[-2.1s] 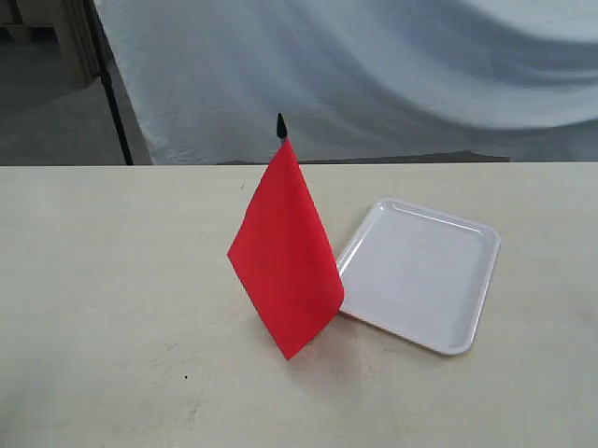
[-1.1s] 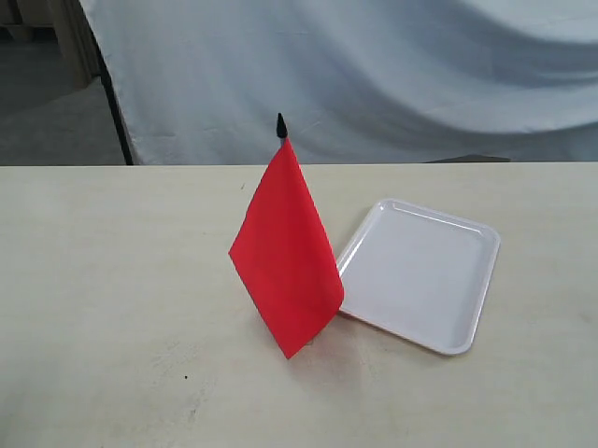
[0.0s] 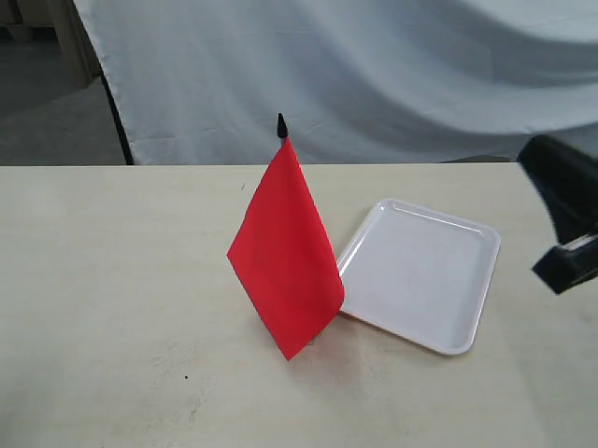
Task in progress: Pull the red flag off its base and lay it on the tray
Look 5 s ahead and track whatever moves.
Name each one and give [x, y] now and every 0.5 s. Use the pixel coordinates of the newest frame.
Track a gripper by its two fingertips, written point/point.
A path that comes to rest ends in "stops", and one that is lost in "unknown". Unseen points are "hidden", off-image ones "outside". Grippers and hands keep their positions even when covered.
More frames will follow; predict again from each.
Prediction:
red flag on black pole: [286, 245] [285, 245] [282, 244] [300, 237] [386, 198] [471, 160] [434, 231] [423, 260] [420, 269] stops
robot's right gripper: [526, 144]/[526, 144] [359, 276]/[359, 276] [321, 322]/[368, 262] [264, 296]/[313, 240] [292, 185]/[295, 181] [446, 199]/[451, 201] [406, 269]/[410, 272] [404, 271]/[428, 289] [432, 237]/[481, 250] [501, 204]/[505, 203] [538, 202]/[538, 202]

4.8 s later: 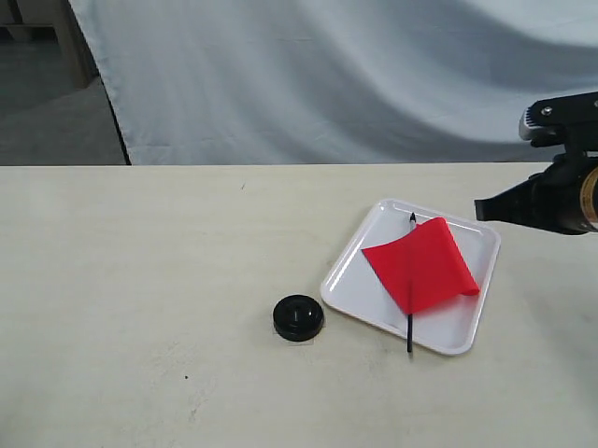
robot's right gripper: [516, 201]/[516, 201] [596, 248]/[596, 248] outside outside outside outside outside stops

